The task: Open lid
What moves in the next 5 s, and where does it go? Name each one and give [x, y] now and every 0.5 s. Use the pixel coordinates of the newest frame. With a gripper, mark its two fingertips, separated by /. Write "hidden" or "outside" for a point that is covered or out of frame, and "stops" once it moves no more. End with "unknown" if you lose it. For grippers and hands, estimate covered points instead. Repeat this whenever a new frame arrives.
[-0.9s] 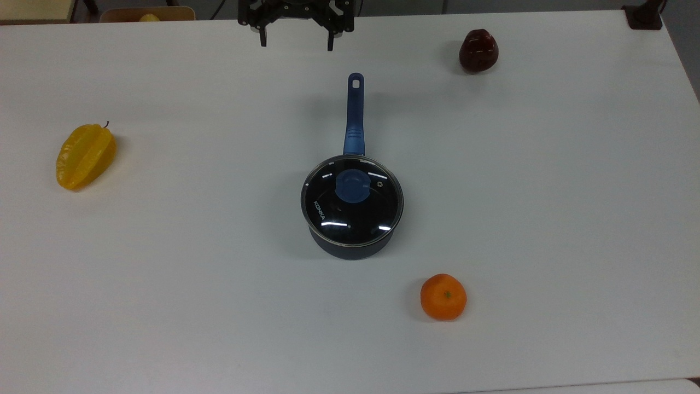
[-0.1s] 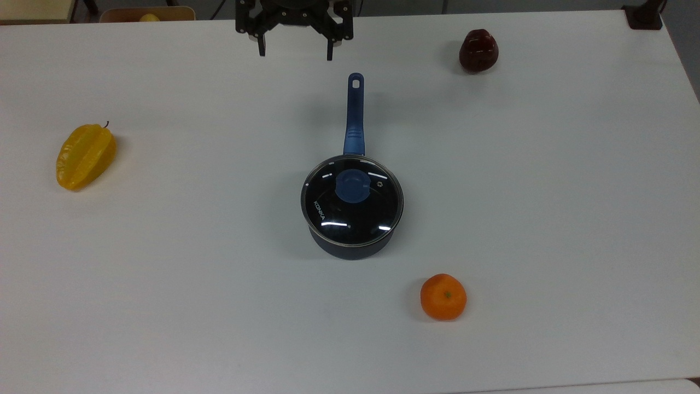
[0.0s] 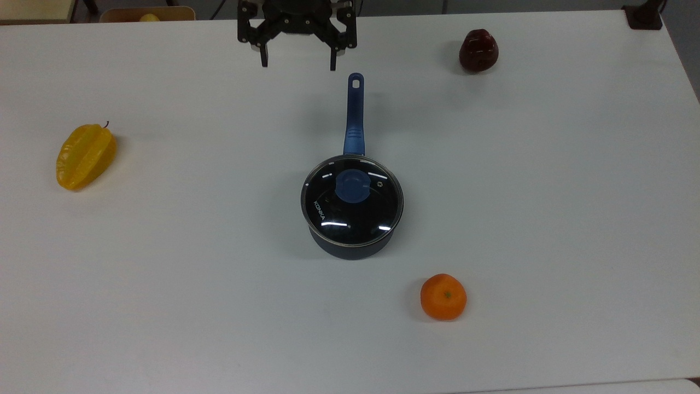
glass lid with blue knob: [352, 199] [352, 199] [352, 199] [352, 199] [351, 199] [350, 199] [313, 173] [238, 145] [212, 185] [204, 224] [208, 235]
gripper: [267, 61]/[328, 65] [282, 124]/[341, 125] [327, 176]/[381, 177] [322, 184]/[376, 185] [329, 188]/[370, 189] [333, 189]/[367, 189] [295, 159]/[331, 162] [218, 127]/[253, 131] [194, 172]/[226, 177] [186, 210]/[218, 215] [185, 224]/[221, 229]

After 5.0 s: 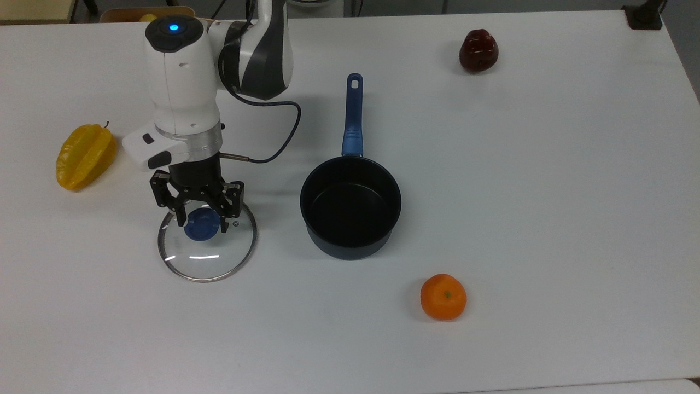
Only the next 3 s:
gripper: [184, 224]/[222, 229] [179, 221]/[229, 229] [185, 159]/[238, 169] [234, 47]/[293, 53] [237, 34]/[296, 40] stops

